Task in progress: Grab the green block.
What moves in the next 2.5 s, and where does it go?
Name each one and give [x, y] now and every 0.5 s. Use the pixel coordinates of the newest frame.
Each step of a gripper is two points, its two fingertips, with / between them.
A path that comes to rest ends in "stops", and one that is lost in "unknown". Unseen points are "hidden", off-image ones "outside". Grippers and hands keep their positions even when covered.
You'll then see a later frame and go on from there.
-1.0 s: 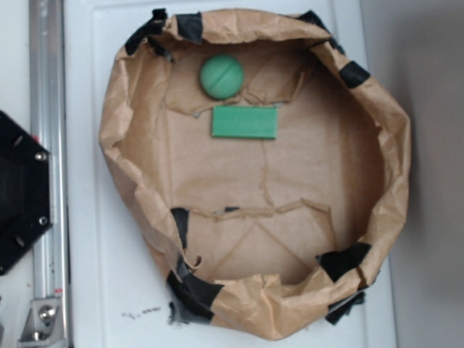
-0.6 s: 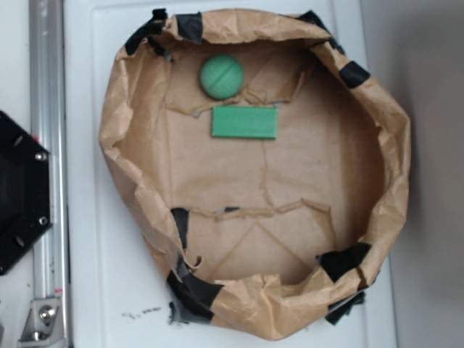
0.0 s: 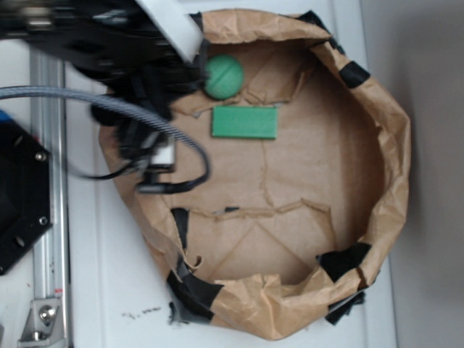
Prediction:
green rectangular block: [244, 122] [244, 122] [244, 122] [239, 116] [221, 109] [201, 123]
black robot gripper: [168, 81]/[160, 141] [236, 96]/[230, 147] [249, 98]/[242, 145] [243, 101]/[238, 133] [227, 93]/[222, 127] [207, 101]/[201, 144]

